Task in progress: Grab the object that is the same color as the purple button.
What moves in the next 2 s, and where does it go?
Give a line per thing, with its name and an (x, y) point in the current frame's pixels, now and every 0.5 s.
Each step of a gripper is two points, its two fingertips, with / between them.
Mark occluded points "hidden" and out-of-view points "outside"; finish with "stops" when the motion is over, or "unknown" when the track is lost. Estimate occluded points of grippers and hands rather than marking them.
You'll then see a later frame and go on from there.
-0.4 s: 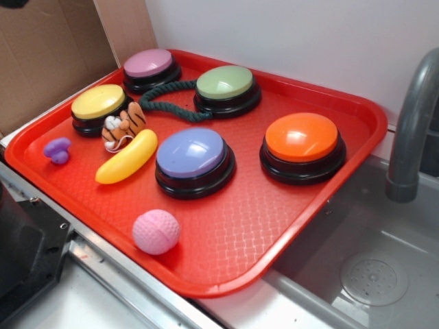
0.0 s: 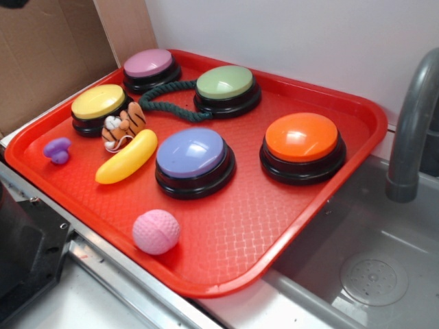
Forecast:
robot's right gripper: outside/(22, 6) (3, 34)/(31, 47) (19, 94)/(52, 107) (42, 132)/(77, 145) (51, 147)/(79, 156)

